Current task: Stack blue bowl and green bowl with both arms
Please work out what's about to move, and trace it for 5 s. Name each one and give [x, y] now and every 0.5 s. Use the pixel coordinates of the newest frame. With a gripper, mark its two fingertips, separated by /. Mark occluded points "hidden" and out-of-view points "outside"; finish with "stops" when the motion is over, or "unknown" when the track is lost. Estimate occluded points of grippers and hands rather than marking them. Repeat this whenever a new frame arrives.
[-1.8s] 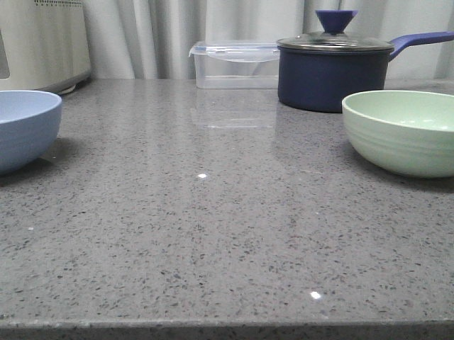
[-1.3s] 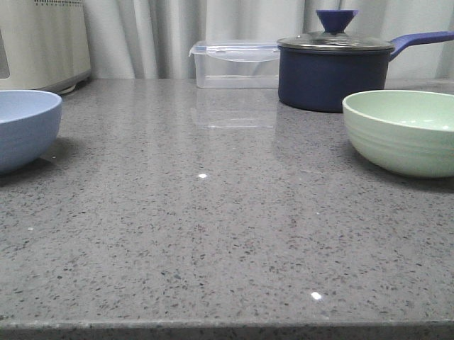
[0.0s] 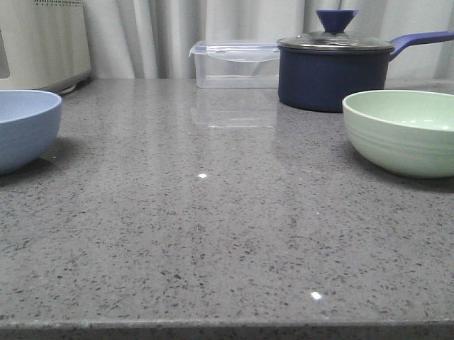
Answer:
green bowl: [414, 133] [414, 133] [414, 133] [414, 133] [415, 133] [409, 121] [306, 110] [221, 124] [201, 130] stops
robot's right gripper: outside outside outside outside outside outside [372, 80]/[375, 81] [269, 101]/[271, 102] [256, 108]/[271, 110] [267, 58]/[285, 61] [294, 119]/[301, 119]

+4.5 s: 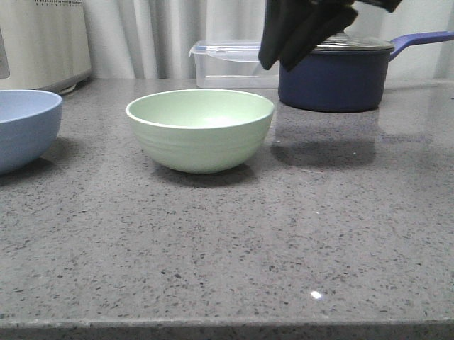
blue bowl: [13, 131] [13, 131] [13, 131] [12, 131] [12, 131] [12, 131] [8, 130] [18, 89] [108, 31] [184, 75] [197, 83]
robot's left gripper: outside outside outside outside outside outside outside outside outside [156, 35]/[159, 34] [168, 37]/[170, 36]
robot's right gripper: [267, 58]/[285, 61] [294, 119]/[301, 119] [278, 139]/[278, 139] [275, 135]/[275, 135] stops

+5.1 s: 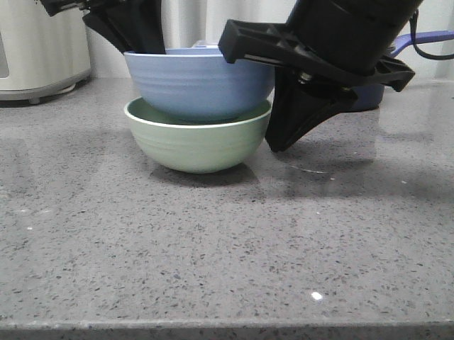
blue bowl: [200, 84] [198, 105] stops
robot's left gripper: [168, 37]/[170, 36] [155, 41]/[179, 36] outside outside outside outside outside outside outside outside outside
robot's right gripper: [276, 136]/[276, 136] [276, 136]/[276, 136] [299, 108]/[299, 108] [436, 89]/[436, 89] outside outside outside stops

